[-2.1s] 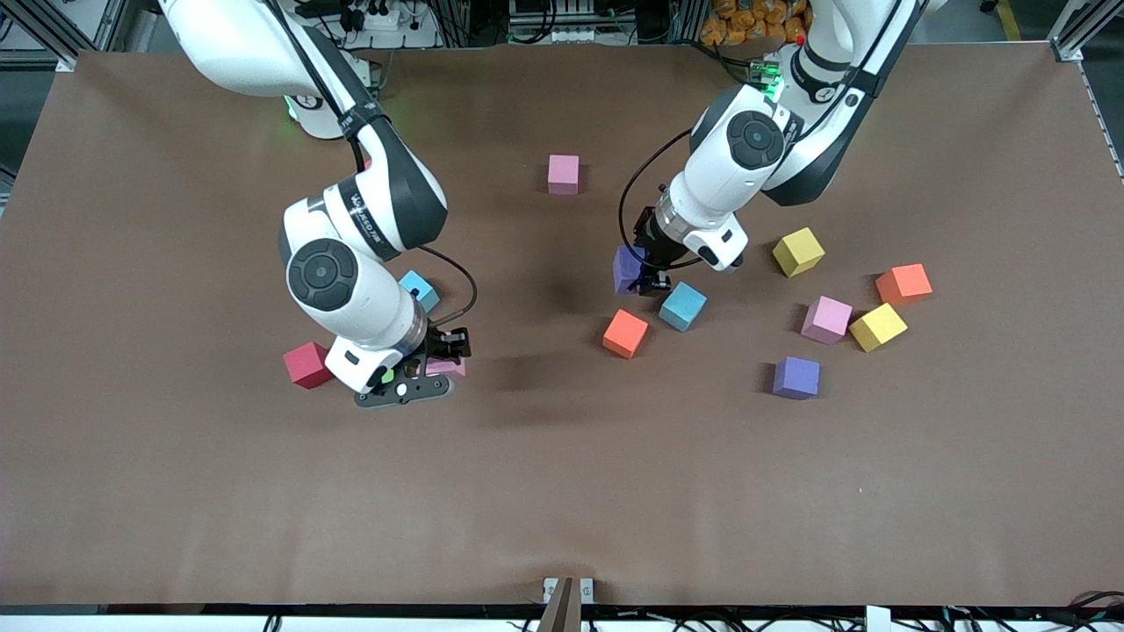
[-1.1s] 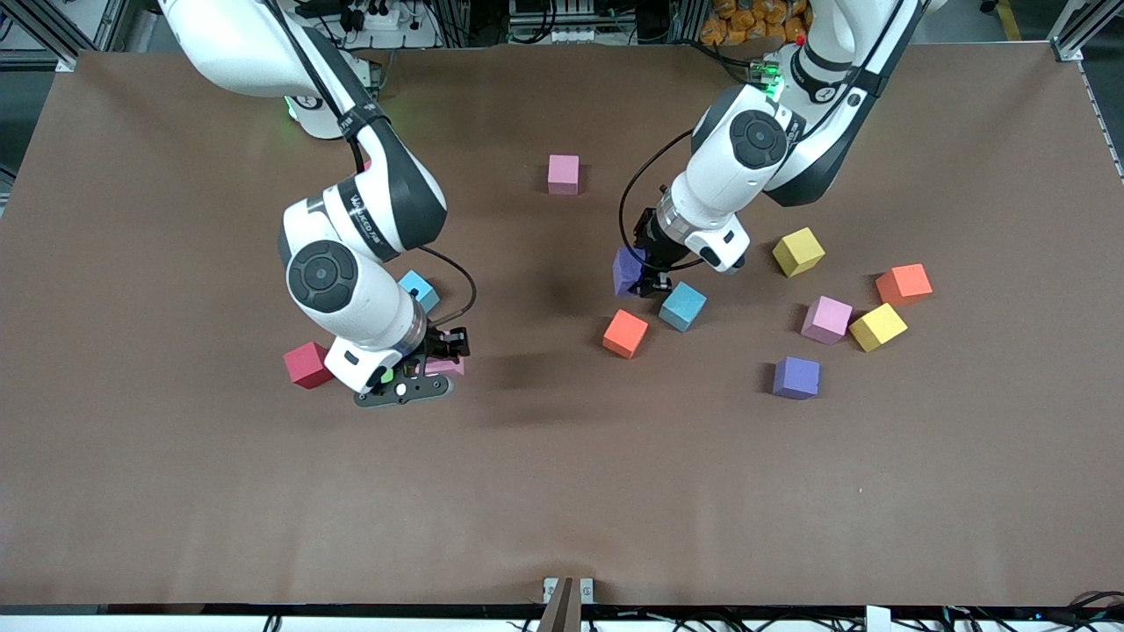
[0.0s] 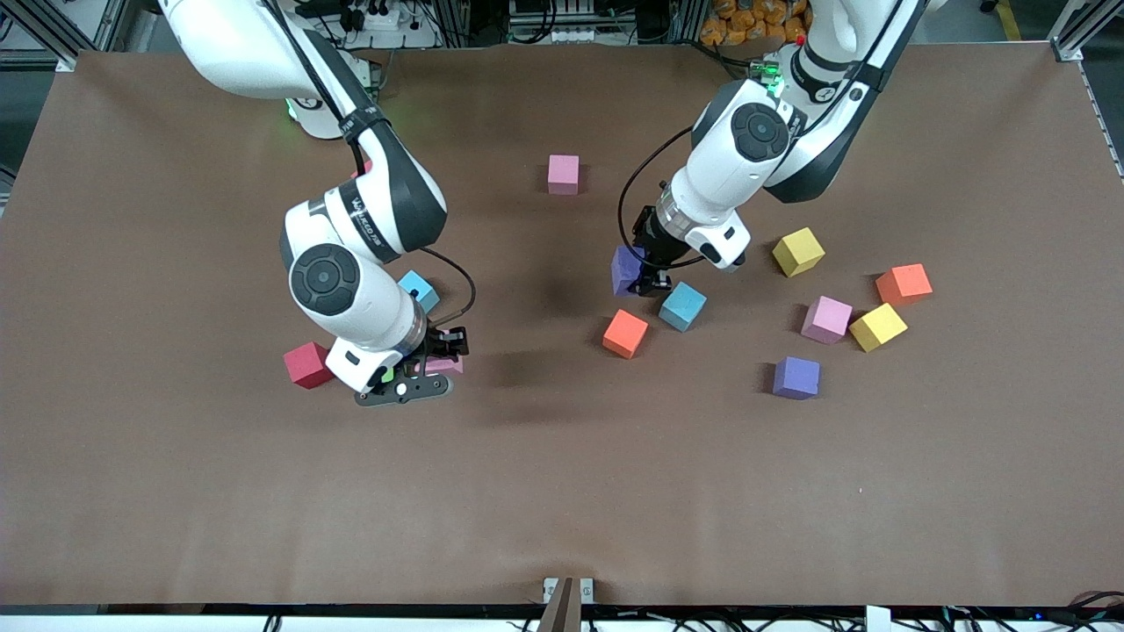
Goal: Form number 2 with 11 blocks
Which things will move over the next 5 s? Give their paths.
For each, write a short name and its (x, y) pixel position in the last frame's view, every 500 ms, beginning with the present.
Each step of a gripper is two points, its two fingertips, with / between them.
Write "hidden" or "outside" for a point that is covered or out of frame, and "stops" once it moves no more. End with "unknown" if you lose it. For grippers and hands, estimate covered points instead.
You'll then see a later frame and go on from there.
pink block: (444, 362) (444, 362) (486, 330) hidden (597, 179) (596, 147) (597, 145) (598, 165) (597, 171) stops
purple block: (629, 269) (629, 269) (629, 269) (632, 267) (644, 262) (666, 265) (688, 268) (713, 263) (721, 255) stops
robot's left gripper: (633, 291)/(630, 263) (633, 291)/(630, 263) (633, 291)/(630, 263) (638, 287)/(634, 260) (648, 281)/(644, 254) (672, 285)/(668, 258) (694, 288)/(690, 261) (716, 283)/(713, 255) (725, 271)/(722, 243) stops
robot's right gripper: (423, 362)/(455, 357) (423, 362)/(454, 356) (468, 337)/(499, 328) (562, 253)/(587, 238) (590, 192)/(610, 174) (586, 150)/(603, 131) (600, 156)/(605, 133) (604, 175)/(603, 151) (601, 181)/(599, 158) (600, 184)/(599, 161) (598, 190)/(597, 168)

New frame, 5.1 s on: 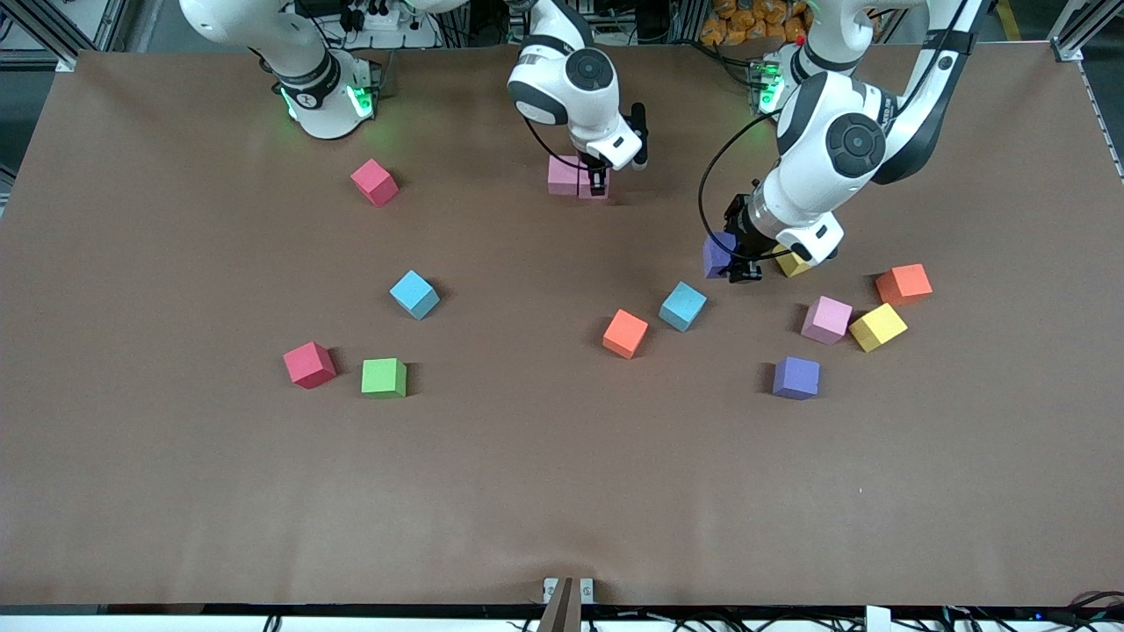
purple block: (720, 255) (718, 255) (717, 255) (712, 245) (711, 229) (710, 215) (688, 198) (658, 181) (646, 170) (641, 173) (636, 170)
robot's left gripper: (724, 274)/(721, 245) (722, 275)/(719, 246) (720, 274)/(717, 245) (712, 267)/(711, 239) (718, 253)/(721, 224) (710, 234)/(716, 206) (687, 218)/(692, 191) (659, 199)/(661, 173) (647, 189)/(649, 164) (641, 191)/(643, 166) (635, 185)/(638, 161)
robot's right gripper: (598, 191)/(597, 169) (596, 190)/(597, 168) (594, 193)/(596, 157) (597, 191)/(601, 153) (597, 186)/(603, 147) (595, 188)/(607, 147) (539, 266)/(566, 227) (441, 333)/(486, 309) (368, 363)/(419, 352) (321, 380)/(373, 372) (309, 384)/(362, 376)

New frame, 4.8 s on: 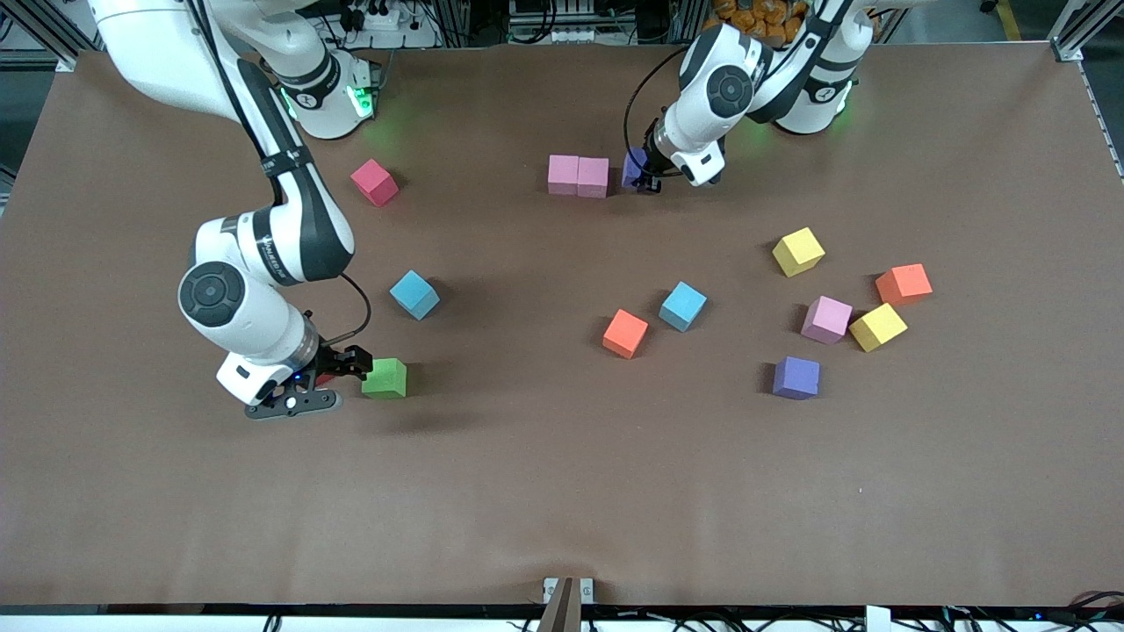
green block: (383, 377) (383, 377) (383, 377) (383, 377) (383, 377) (384, 377) (386, 379) (398, 367) (420, 356) (459, 343) (479, 340)
robot's right gripper: (309, 384)/(361, 376) (320, 387)/(372, 378) (333, 390)/(382, 383) (342, 390)/(389, 387) (354, 386)/(399, 384) (358, 383)/(401, 382) (372, 385)/(400, 384) (382, 373)/(410, 370) (401, 365)/(429, 360) (446, 347)/(474, 338) (476, 342)/(504, 334)

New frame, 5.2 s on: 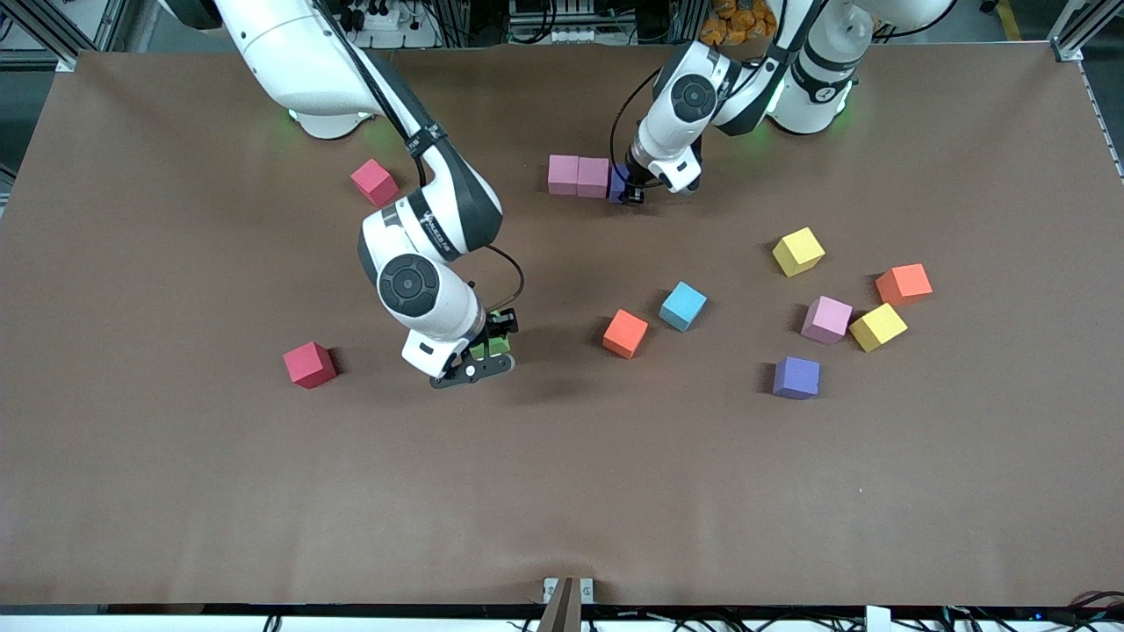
green block: (488, 339) (480, 335) (474, 329) (476, 326) (479, 325) (479, 325) (481, 324) (484, 322) (486, 321) (490, 319) (511, 303)
robot's left gripper: (623, 199)/(624, 176) (622, 199)/(623, 176) (620, 199)/(621, 176) (619, 198)/(621, 175) (617, 199)/(621, 161) stops
robot's right gripper: (474, 342)/(502, 335) (469, 339)/(497, 332) (458, 332)/(486, 324) (464, 329)/(492, 322) (465, 329)/(494, 321) (466, 329)/(494, 321) (467, 329)/(495, 321) (472, 325)/(500, 318) (472, 325)/(501, 318) (475, 324)/(503, 317) (490, 314)/(518, 308)

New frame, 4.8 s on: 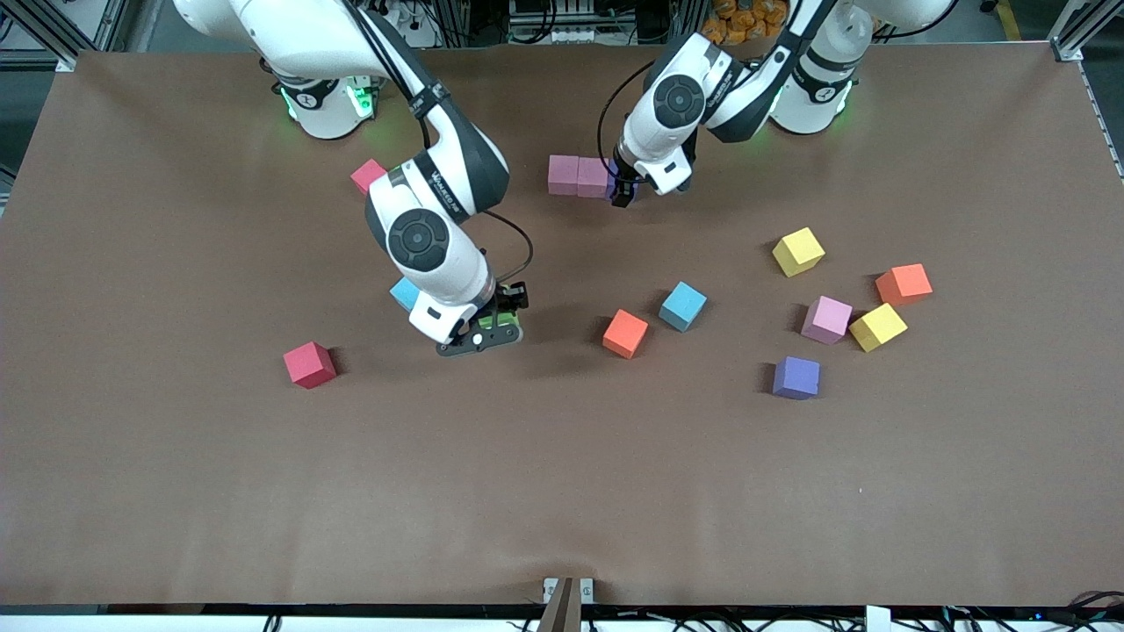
green block: (497, 314) (540, 279) (573, 250) (603, 220) (615, 216) (618, 214) (619, 213) (621, 210) stops
robot's left gripper: (615, 197)/(620, 155) (632, 224)/(635, 177) (681, 257)/(685, 205) (744, 283)/(758, 233) (781, 297)/(801, 250) (851, 316)/(881, 274) (903, 322)/(951, 291) (924, 306)/(985, 286) (931, 289)/(996, 272) stops
robot's right gripper: (484, 318)/(512, 312) (520, 291)/(548, 285) (556, 258)/(584, 253) (582, 229)/(609, 230) (595, 224)/(620, 226) (598, 223)/(623, 224) (602, 218)/(627, 219) (605, 215)/(630, 216) (608, 214)/(633, 215) (611, 208)/(636, 208) (606, 206)/(642, 207)

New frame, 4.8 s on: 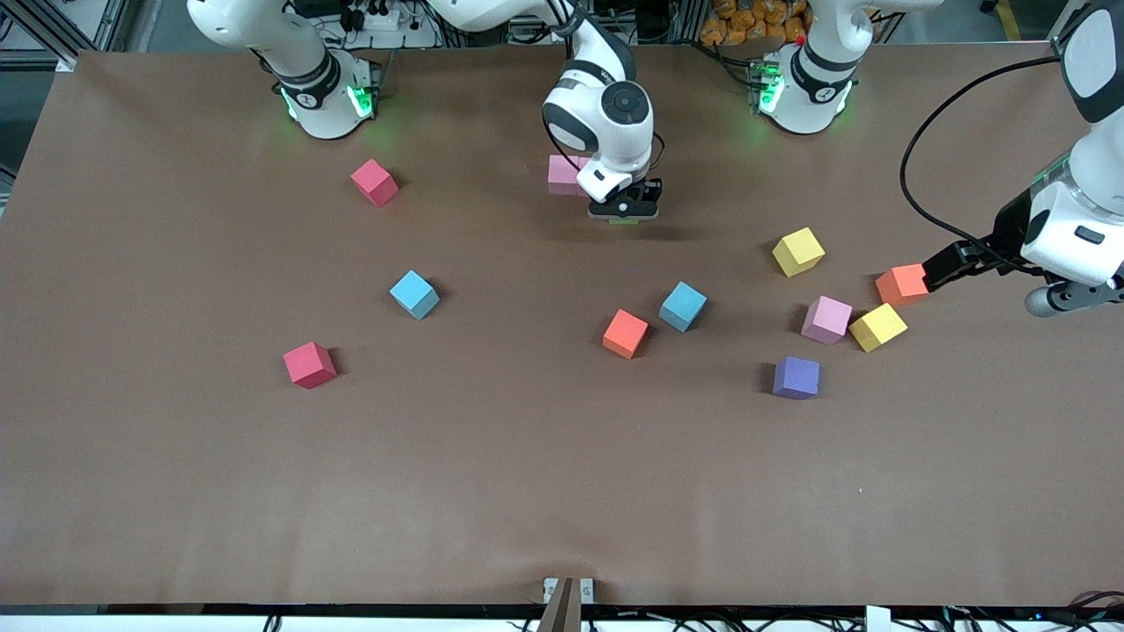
robot's left gripper: (929, 286)/(994, 270) (919, 291)/(983, 275) (912, 298)/(976, 282) (889, 305)/(951, 290) (845, 308)/(903, 287) (756, 309)/(806, 280) (716, 319)/(758, 288) (691, 319)/(728, 288) (674, 328)/(706, 295) stops
robot's right gripper: (610, 208)/(637, 208) (607, 205)/(649, 205) (590, 226)/(637, 228) (506, 289)/(555, 283) (417, 337)/(465, 321) (398, 325)/(441, 301) (399, 318)/(435, 288) stops

